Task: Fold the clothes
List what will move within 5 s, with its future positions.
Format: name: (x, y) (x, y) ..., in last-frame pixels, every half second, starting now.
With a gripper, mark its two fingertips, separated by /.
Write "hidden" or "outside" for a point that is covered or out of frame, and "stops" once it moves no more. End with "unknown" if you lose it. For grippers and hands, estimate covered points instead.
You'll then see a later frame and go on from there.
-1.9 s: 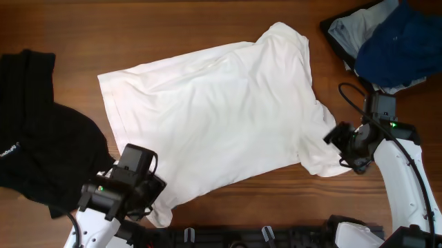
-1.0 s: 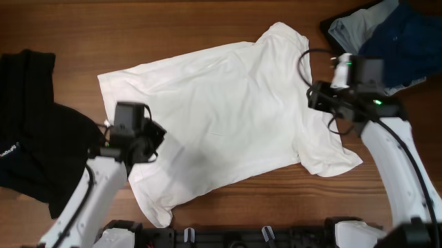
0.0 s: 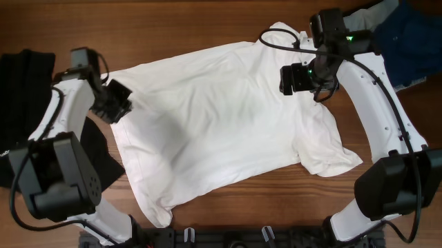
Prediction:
white t-shirt: (218, 118) (219, 118) (219, 112) (219, 112) (217, 107) (211, 96) stops
robot's left gripper: (130, 109)/(130, 109) (139, 104)/(139, 104) (118, 62)/(118, 62) (139, 84)/(139, 84) (141, 80)/(141, 80) (113, 70)/(113, 70) (127, 82)/(136, 71) (127, 96)/(138, 85) (118, 52)/(132, 40) (96, 16)/(111, 6) (98, 34)/(113, 25)
robot's right gripper: (282, 89)/(312, 86) (282, 88)/(311, 85) (282, 89)/(311, 86) (282, 88)/(311, 86) (282, 87)/(311, 85) (284, 82)/(317, 79) (301, 89)/(334, 93) (296, 91)/(325, 95) (298, 11)/(331, 7) (275, 5)/outside (273, 24)/(301, 14)

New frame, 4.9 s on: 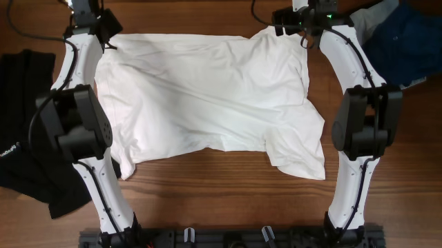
robot's left gripper: (97, 31)/(112, 22) (100, 43)/(116, 34) (102, 49)/(118, 40) (103, 51)/(119, 42) (103, 51)/(119, 42) (103, 54)/(119, 45) (104, 56)/(119, 47) stops
robot's right gripper: (273, 20)/(302, 9) (272, 41)/(297, 33) (291, 24)/(318, 23) (289, 34)/(303, 33) (295, 34)/(295, 34) (303, 16)/(303, 16) (274, 66)/(274, 66) (270, 88)/(271, 88) (237, 111)/(265, 106) (285, 73)/(301, 77) (257, 66)/(272, 67)

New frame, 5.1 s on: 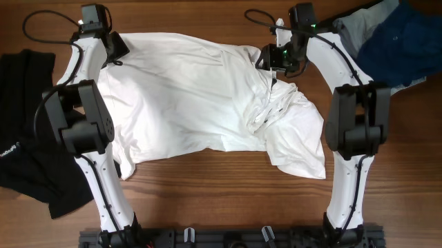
white t-shirt: (208, 100) (208, 100) (209, 98) (217, 90) (220, 88) (219, 90) stops
robot's left gripper: (105, 57)/(120, 49) (105, 58)/(120, 49) (105, 59)/(120, 50) (105, 60)/(120, 52) (106, 61)/(125, 50) (123, 42)/(136, 32) (126, 39)/(138, 28) (126, 39)/(139, 27) (127, 41)/(141, 29) stops
robot's right gripper: (257, 67)/(270, 68) (263, 67)/(263, 67) (282, 39)/(282, 39) outside outside outside (258, 47)/(258, 47) (236, 86)/(260, 78) (243, 71)/(255, 70) (253, 73)/(267, 72) (261, 65)/(277, 65)

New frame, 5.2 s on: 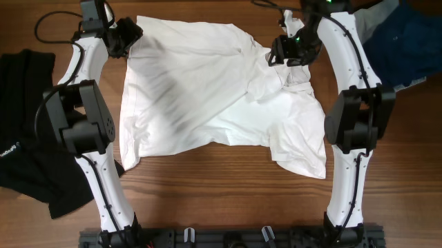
robot's right gripper: (270, 64)/(287, 64) (268, 73)/(284, 74) (266, 77)/(279, 78) (252, 82)/(252, 82) (255, 81)/(270, 82) (253, 80)/(269, 80) (249, 77)/(265, 76) (241, 78)/(259, 76) (244, 81)/(262, 80) (244, 83)/(262, 82) (252, 84)/(252, 84)

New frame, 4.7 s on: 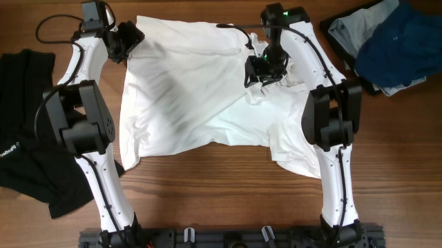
white t-shirt: (218, 92) (218, 92) (218, 92) (218, 92) (218, 92) (218, 93) (219, 94) (223, 98) (226, 101) stops
robot's left gripper: (128, 49)/(143, 35) (129, 49)/(144, 35) (133, 37)/(145, 27) (145, 40)/(152, 34) (147, 76)/(147, 76) (155, 99)/(155, 99) (159, 109)/(159, 109) (171, 127)/(172, 126) (168, 121)/(173, 115) (139, 66)/(151, 53) (116, 53)/(126, 38)
robot's right gripper: (247, 86)/(258, 85) (255, 81)/(255, 81) (270, 36)/(271, 36) (257, 40)/(258, 40) (257, 40)/(258, 40) (258, 39)/(259, 39) (261, 36)/(261, 36) (261, 35)/(261, 35) (260, 33)/(261, 33) (258, 35)/(262, 33) (257, 37)/(263, 36)

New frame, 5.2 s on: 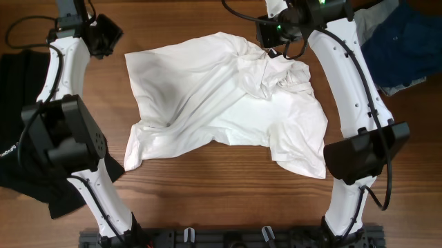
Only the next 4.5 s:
robot's left gripper: (116, 41)/(122, 33) (131, 72)/(139, 66) (115, 62)/(125, 54) (130, 60)/(138, 54) (137, 61)/(137, 61) stops
robot's right gripper: (257, 37)/(263, 36) (258, 38)/(262, 37) (258, 38)/(263, 37) (258, 40)/(263, 39) (264, 40)/(270, 39) (259, 68)/(274, 67) (255, 76)/(266, 75) (256, 68)/(263, 67) (254, 65)/(265, 64) (254, 53)/(266, 51)

